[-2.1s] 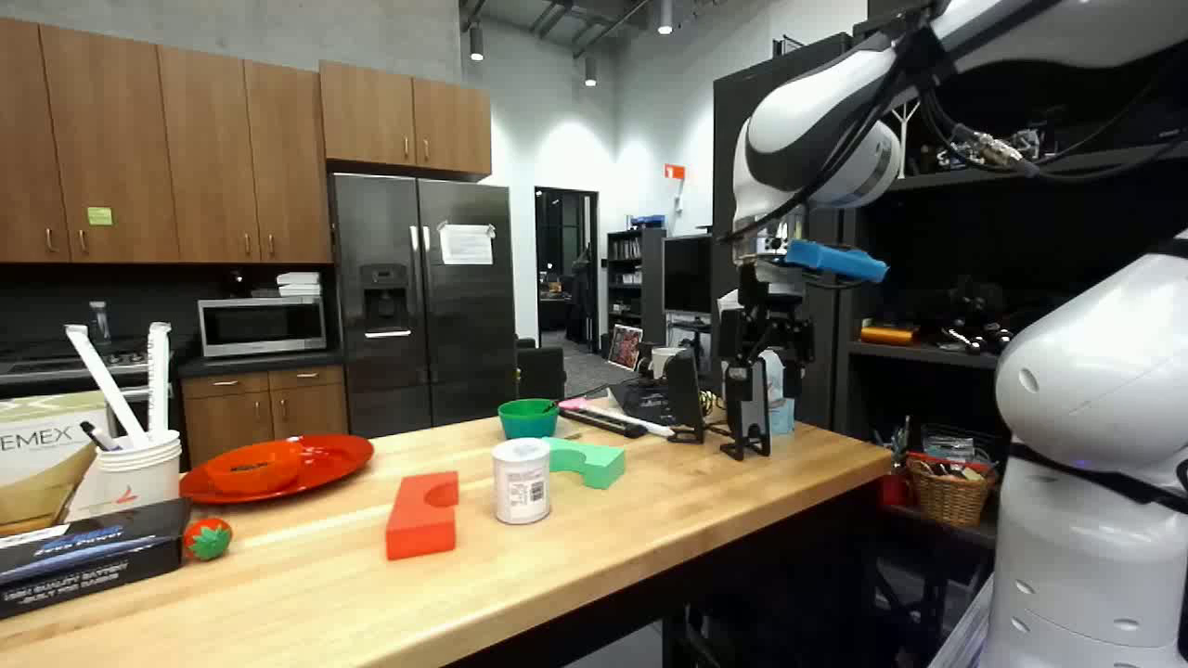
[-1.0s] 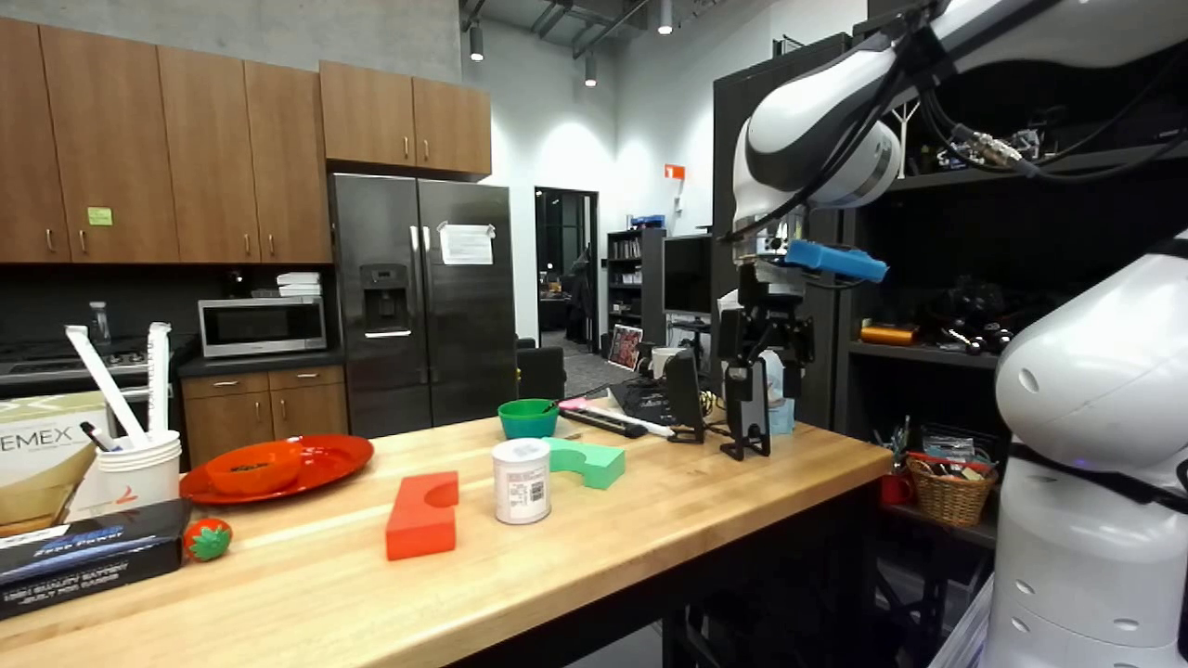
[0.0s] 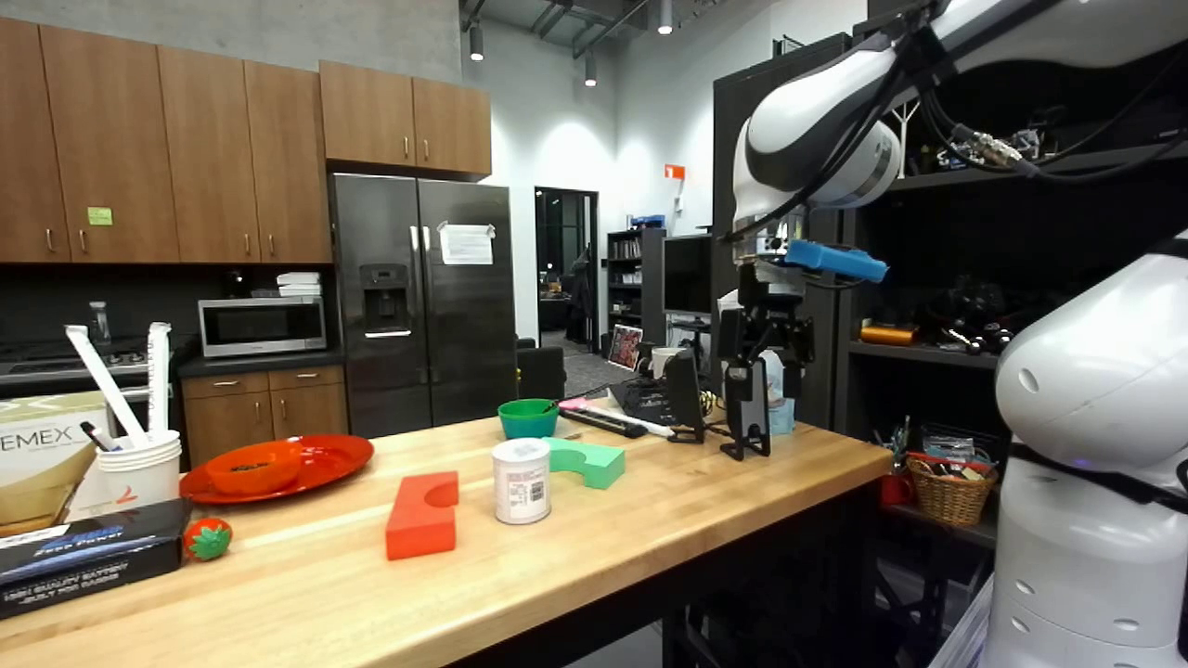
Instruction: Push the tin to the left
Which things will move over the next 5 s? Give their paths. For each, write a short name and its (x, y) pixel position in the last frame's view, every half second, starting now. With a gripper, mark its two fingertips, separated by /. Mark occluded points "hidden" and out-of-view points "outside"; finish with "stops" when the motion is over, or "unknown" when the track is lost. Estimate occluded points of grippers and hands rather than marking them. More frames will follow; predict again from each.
gripper: (789, 401)/(744, 405) (789, 401)/(744, 405) (788, 401)/(744, 404) (773, 397)/(737, 398) (768, 399)/(747, 400) (708, 418)/(691, 423) (689, 434)/(669, 442) (697, 472)/(681, 491) (640, 465)/(620, 489) (613, 495)/(600, 527) (592, 498)/(583, 535)

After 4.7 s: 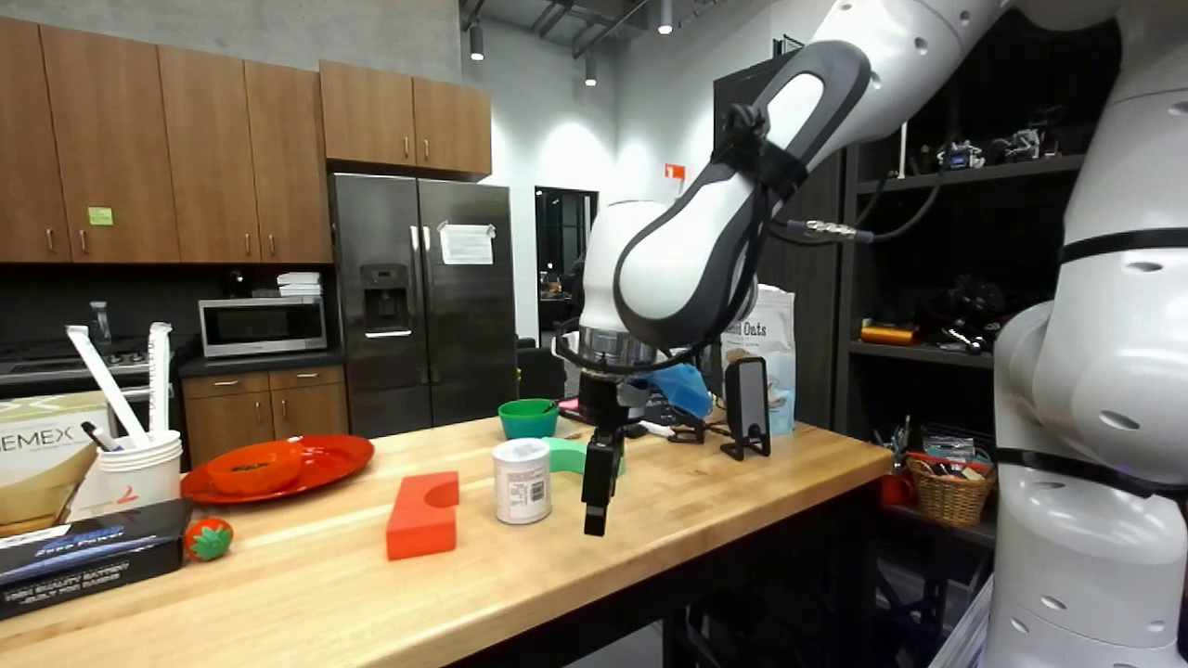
white tin can: (522, 481) (522, 481) (522, 481) (522, 481) (488, 481) (455, 486) (423, 493) (390, 501) stops
red foam arch block: (423, 514) (423, 514) (423, 514) (423, 514) (423, 514) (403, 517) (376, 522) (349, 527) stops
gripper: (604, 499)/(594, 535) (588, 496)/(579, 533) (598, 507)/(584, 547) (561, 494)/(542, 537) (524, 475)/(505, 519) (489, 479)/(468, 524) (461, 487)/(436, 533) (429, 493)/(403, 542) (437, 497)/(416, 550) stops

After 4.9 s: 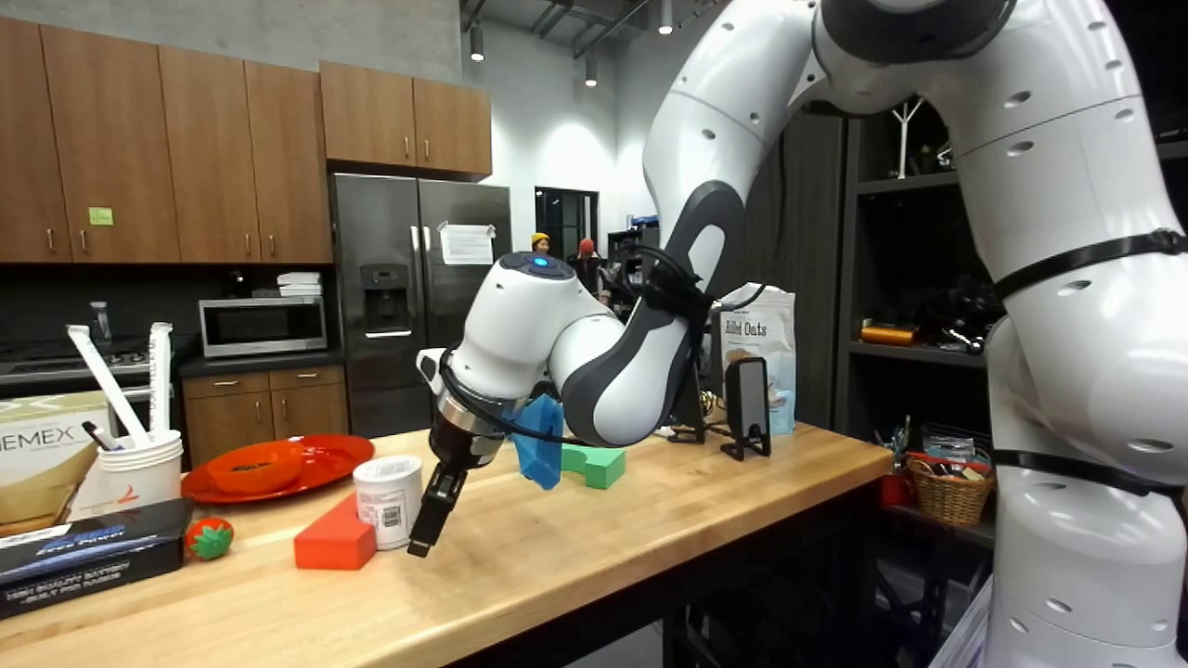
gripper: (439, 498)/(418, 551) (442, 497)/(420, 551) (445, 496)/(417, 548) (445, 489)/(410, 538) (440, 483)/(402, 533) (438, 467)/(406, 519) (432, 469)/(400, 522) (437, 476)/(406, 529) (433, 456)/(396, 505) (426, 428)/(384, 476) (426, 415)/(379, 463)

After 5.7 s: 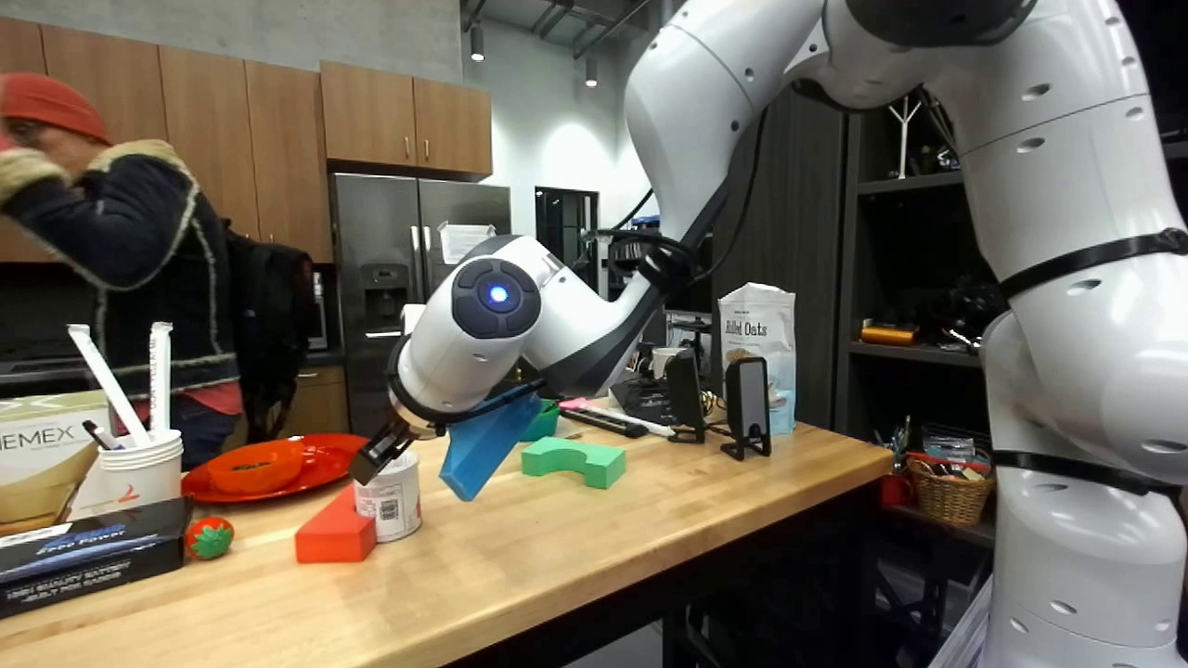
gripper: (420, 420)/(369, 468) (420, 427)/(369, 475) (416, 426)/(366, 476) (415, 425)/(365, 475) (421, 438)/(370, 489) (415, 451)/(365, 503) (414, 468)/(363, 516) (410, 463)/(356, 507) (400, 414)/(345, 457) (401, 382)/(338, 419) (410, 387)/(344, 419)

